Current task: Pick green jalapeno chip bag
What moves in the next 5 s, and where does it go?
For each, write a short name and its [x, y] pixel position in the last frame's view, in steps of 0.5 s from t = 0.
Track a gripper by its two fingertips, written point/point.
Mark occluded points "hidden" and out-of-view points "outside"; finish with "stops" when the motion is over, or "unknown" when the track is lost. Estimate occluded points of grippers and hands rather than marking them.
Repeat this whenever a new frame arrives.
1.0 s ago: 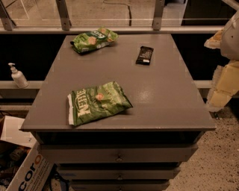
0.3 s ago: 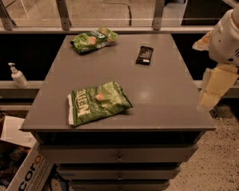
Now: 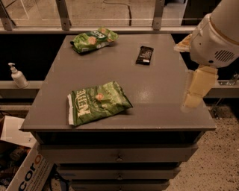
green Kettle jalapeno chip bag: [98, 104] [98, 104] [98, 104] [98, 104] [98, 104] [98, 104] [98, 104] [98, 104] [96, 103] [89, 101] [91, 97]
robot gripper with yellow fingers: [186, 109]/[176, 48] [157, 113]/[145, 54] [129, 117]/[118, 60] [114, 115]/[106, 62] [107, 110]/[103, 62] [111, 110]/[108, 65] [118, 115]/[115, 71] [124, 119]/[121, 78] [120, 114]/[118, 84] [114, 96]/[113, 89] [112, 87]/[112, 82]

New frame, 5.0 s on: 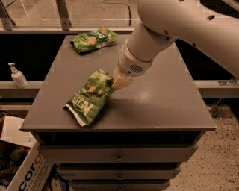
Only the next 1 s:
green Kettle jalapeno chip bag: [91, 97] [97, 89] [105, 79]
robot gripper with yellow fingers: [112, 87]/[112, 82] [118, 77]/[118, 72] [127, 67]/[128, 63]

